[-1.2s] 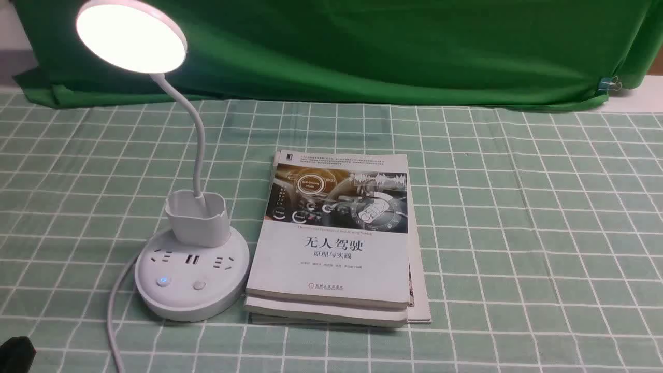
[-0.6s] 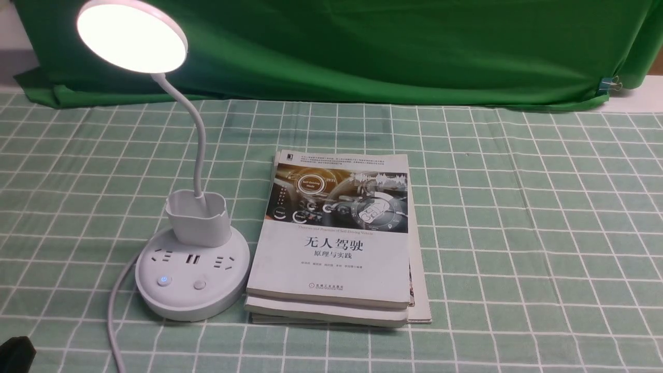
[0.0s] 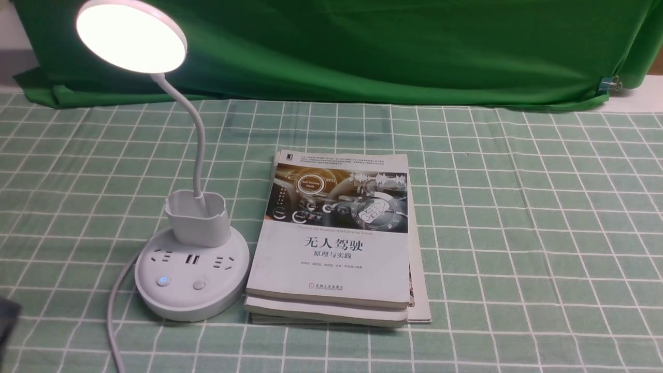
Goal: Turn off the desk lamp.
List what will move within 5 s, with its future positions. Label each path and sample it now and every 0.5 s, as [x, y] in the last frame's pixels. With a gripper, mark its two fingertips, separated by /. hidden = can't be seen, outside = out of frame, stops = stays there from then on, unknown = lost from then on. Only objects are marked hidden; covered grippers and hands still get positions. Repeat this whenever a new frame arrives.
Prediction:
robot's left gripper: [9, 296]/[9, 296] [86, 308]/[86, 308] [153, 275]/[153, 275] [189, 264]/[189, 264] [209, 264]/[209, 264] [211, 270]/[211, 270] [211, 258]/[211, 258] [212, 274]/[212, 274] [209, 255]/[209, 255] [206, 251]/[206, 251] [185, 246]/[185, 246]

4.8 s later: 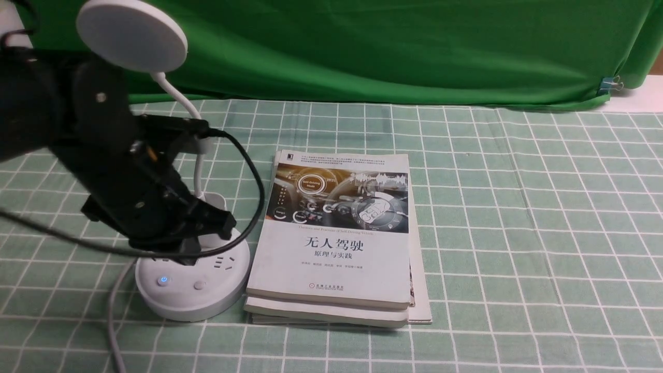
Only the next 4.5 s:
robot's left gripper: [201, 249]/[201, 249] [134, 227]/[134, 227] [69, 297]/[69, 297] [71, 300]/[71, 300] [68, 299]/[68, 299] [39, 286]/[39, 286] [24, 335]/[24, 335] [31, 339]/[31, 339] [24, 339]/[24, 339] [23, 339]/[23, 339]

